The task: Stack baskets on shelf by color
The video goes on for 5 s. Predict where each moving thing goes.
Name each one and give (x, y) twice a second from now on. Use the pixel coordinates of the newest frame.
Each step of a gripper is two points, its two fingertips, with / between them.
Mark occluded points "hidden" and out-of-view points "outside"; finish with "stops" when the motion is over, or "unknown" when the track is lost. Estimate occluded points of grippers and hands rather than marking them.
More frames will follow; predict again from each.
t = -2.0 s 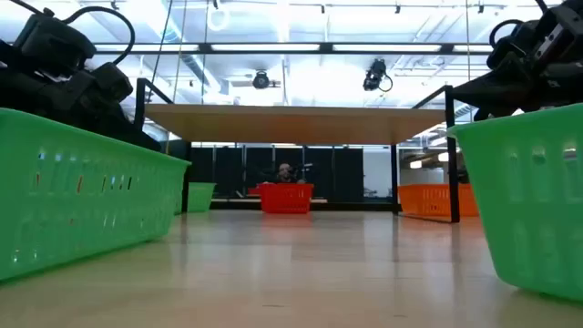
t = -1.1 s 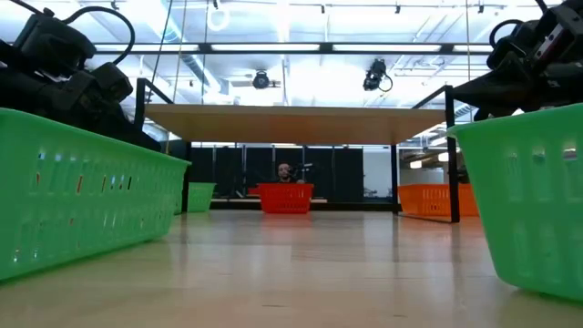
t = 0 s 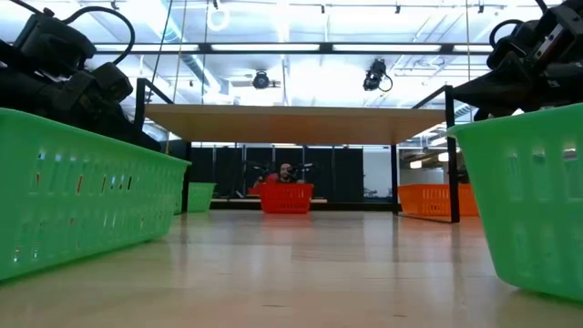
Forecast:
robot's left gripper: (160, 151)/(159, 150) (161, 150)/(160, 148) (173, 48)/(172, 43) (208, 4)/(208, 0) outside outside outside (145, 18)/outside (150, 12)/outside (175, 27)/outside (187, 94)/(192, 85)
robot's right gripper: (450, 87)/(449, 89) (450, 87)/(449, 89) (450, 87)/(449, 89) (439, 54)/(438, 56) (412, 3)/(412, 4) outside outside (397, 18)/(400, 26) (426, 44)/(431, 53) (433, 47)/(437, 56) (447, 48)/(450, 57)

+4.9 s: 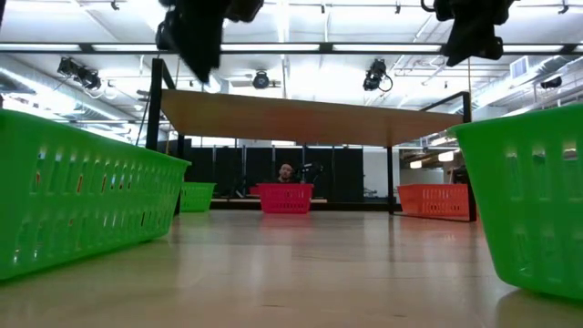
robot's left gripper: (200, 85)/(208, 72) (183, 112)/(182, 111) (180, 112)/(179, 114) (238, 41)/(245, 33) outside outside outside stops
robot's right gripper: (446, 48)/(449, 57) (446, 48)/(449, 57) (446, 47)/(450, 57) (480, 43)/(484, 55) (533, 21)/(539, 39) outside outside outside outside outside outside

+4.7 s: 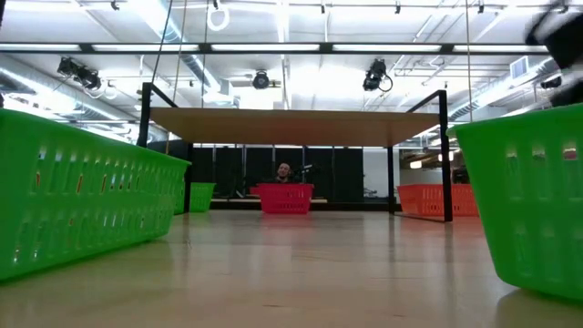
orange plastic basket: hidden hidden (461, 56) (415, 71) (389, 87) (384, 94) stops
robot's left gripper: outside outside outside outside outside outside outside outside (25, 57)/(2, 40) outside outside
robot's right gripper: outside outside (459, 14)/(459, 15) (392, 41)/(392, 42) (388, 62)/(387, 64) (392, 41)/(388, 52) outside/(407, 6) outside outside outside outside

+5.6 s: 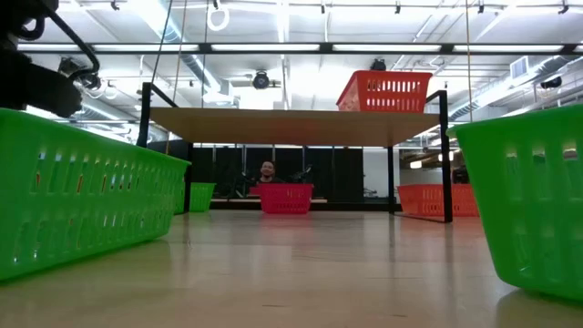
red plastic basket: (68, 189) (101, 120) (140, 42) (208, 32) (279, 64) (278, 78) (280, 91) stops
robot's left gripper: outside outside outside (224, 7)/(224, 6) (280, 55)/(280, 54) (281, 62)/(281, 60) (279, 61)/(281, 55) (258, 13)/(260, 4) outside outside outside

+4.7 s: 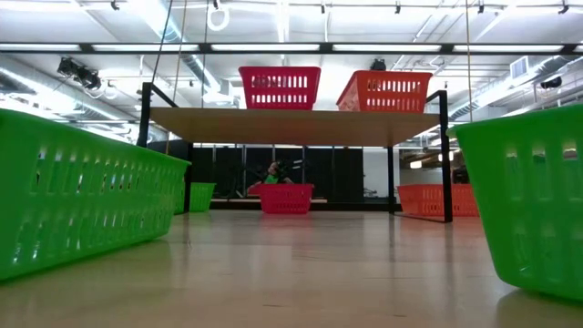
robot's left gripper: outside outside outside (204, 15)/(209, 12) (197, 61)/(201, 58) (190, 90)/(194, 88) (180, 99)/(184, 97) (182, 104)/(189, 102) (185, 119)/(192, 117) (195, 129)/(202, 127) (181, 144)/(188, 141)

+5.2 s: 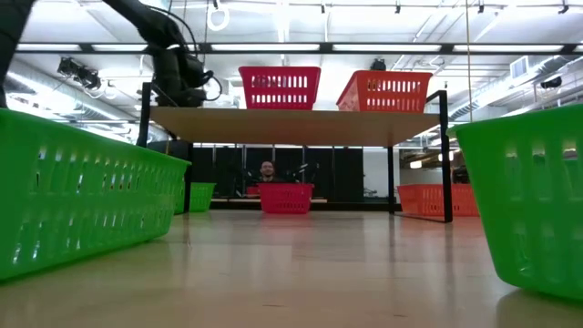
green plastic basket: (192, 198) (192, 198) (192, 198) (192, 198) (192, 198) (188, 190) (182, 182) (183, 188) (183, 195) stops
robot's left gripper: (176, 140)/(183, 138) (162, 151)/(170, 149) (167, 159)/(176, 156) (171, 167)/(180, 165) (172, 168)/(181, 165) (165, 169)/(174, 169) (141, 199)/(153, 201) (153, 193)/(153, 193) (176, 147)/(176, 147) (191, 104)/(192, 103) (151, 140)/(155, 138)

